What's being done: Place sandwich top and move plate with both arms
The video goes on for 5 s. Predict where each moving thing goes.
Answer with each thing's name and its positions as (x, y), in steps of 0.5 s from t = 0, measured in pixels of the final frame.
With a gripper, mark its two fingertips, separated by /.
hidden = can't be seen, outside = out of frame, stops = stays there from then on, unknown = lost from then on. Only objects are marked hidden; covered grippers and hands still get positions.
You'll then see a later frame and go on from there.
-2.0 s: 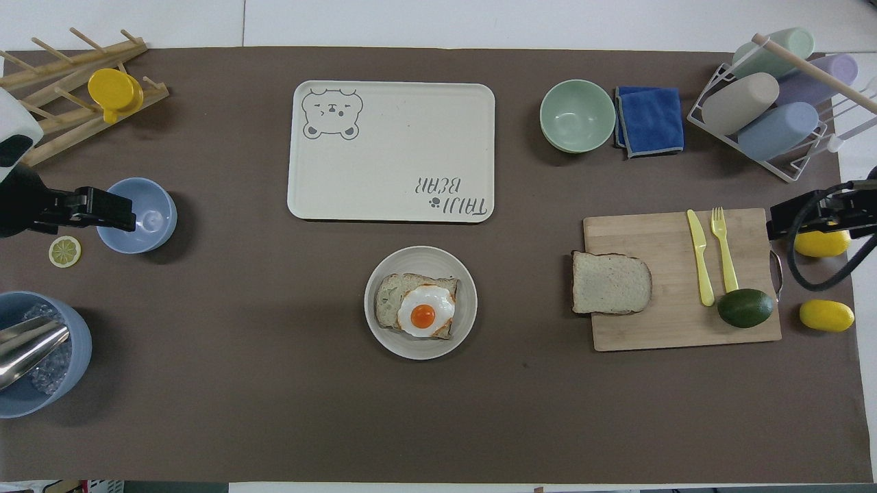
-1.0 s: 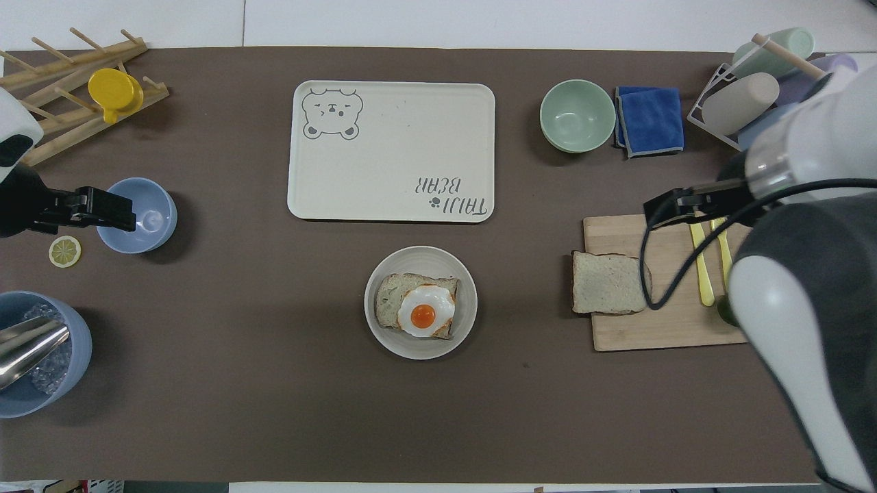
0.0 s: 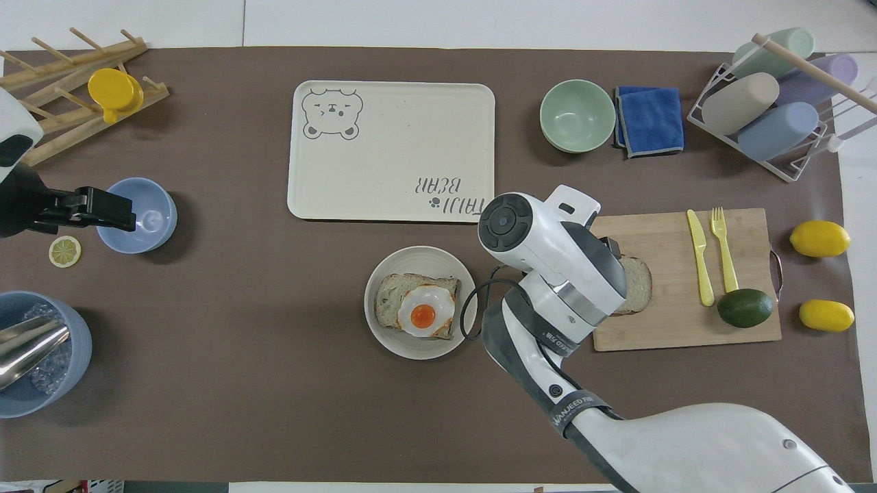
plain bread slice: (610, 283) (610, 283) (613, 283) (618, 282) (586, 283) (484, 290) (429, 303) stops
robot's left gripper: (127, 220)/(53, 224) (127, 220)/(53, 224) (127, 220)/(53, 224) (127, 220)/(53, 224) (127, 220)/(53, 224) (127, 220)/(53, 224) (127, 220)/(53, 224) (127, 220)/(53, 224) (151, 230)/(79, 231) (301, 284)/(246, 288) (379, 314)/(335, 322)
robot's right gripper: (605, 256)/(557, 268) (610, 265)/(564, 275) (613, 270)/(572, 279) (605, 275)/(580, 280) (580, 274)/(575, 275) (458, 287)/(454, 288) (419, 302)/(415, 304) (417, 306)/(386, 316) (520, 255)/(463, 265) (726, 231)/(651, 237) (763, 235)/(690, 239)

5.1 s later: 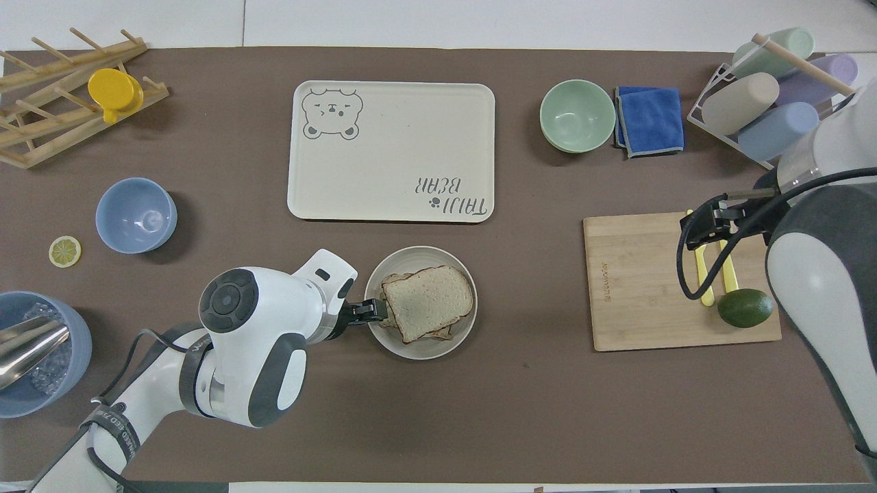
plain bread slice: (428, 301) (427, 301) (426, 301) (426, 300) (423, 295) (421, 290) (424, 289) (421, 282) (415, 269) (410, 236) (395, 180)
round white plate: (421, 303) (421, 303) (418, 305) (417, 304) (413, 299) (410, 294) (412, 292) (408, 287) (400, 277) (396, 245) (383, 190)
bread slice with fried egg: (417, 305) (416, 306) (414, 308) (413, 307) (407, 302) (405, 297) (407, 295) (404, 290) (395, 279) (390, 248) (378, 194)
robot's left gripper: (380, 312)/(339, 322) (380, 313)/(356, 319) (374, 313)/(369, 314) (372, 312)/(368, 313) (366, 303)/(362, 304) (364, 300)/(360, 301) (367, 296)/(363, 297) (354, 284)/(350, 286) (356, 283)/(352, 284) (343, 250)/(340, 251) (332, 187)/(329, 189)
robot's right gripper: (765, 236)/(692, 241) (794, 246)/(718, 249) (811, 241)/(736, 245) (821, 237)/(746, 242) (850, 231)/(775, 230) (841, 230)/(766, 231) (838, 230)/(764, 232) (841, 230)/(766, 232) (834, 229)/(759, 232) stops

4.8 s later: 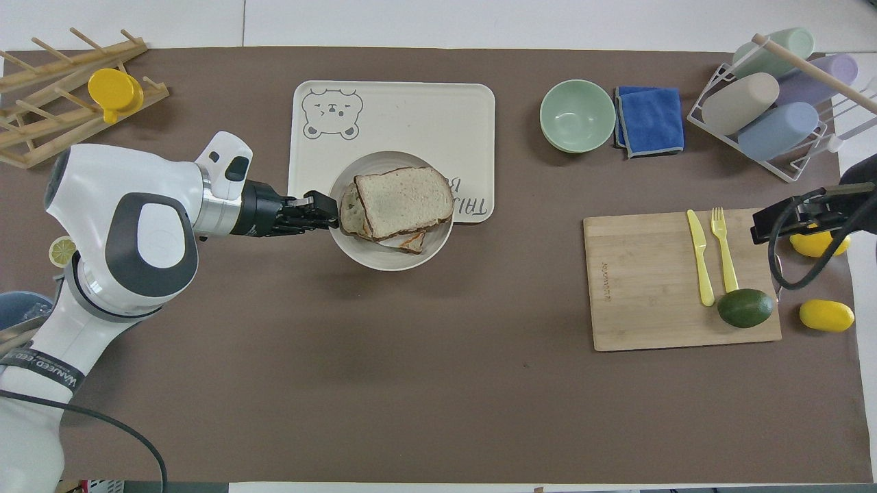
plain bread slice: (403, 201) (382, 149) (384, 138) (400, 142) stops
round white plate: (391, 211) (372, 158) (373, 148) (390, 152) stops
bread slice with fried egg: (385, 215) (367, 161) (369, 151) (386, 155) (393, 156) stops
robot's left gripper: (338, 207)/(335, 209) (322, 165)/(319, 167) (328, 159)/(326, 161) (344, 163)/(341, 165) (350, 157)/(328, 169) (351, 153)/(319, 170) (282, 155)/(242, 164) (167, 178)/(105, 181) (137, 242)/(67, 247) (153, 239)/(83, 244) (141, 232)/(68, 236)
robot's right gripper: (833, 228)/(759, 234) (832, 228)/(758, 234) (827, 228)/(753, 235) (824, 227)/(750, 235) (825, 228)/(750, 235) (822, 228)/(748, 236) (822, 229)/(748, 237) (820, 229)/(746, 238) (819, 229)/(744, 238) (817, 233)/(742, 242) (817, 242)/(742, 252)

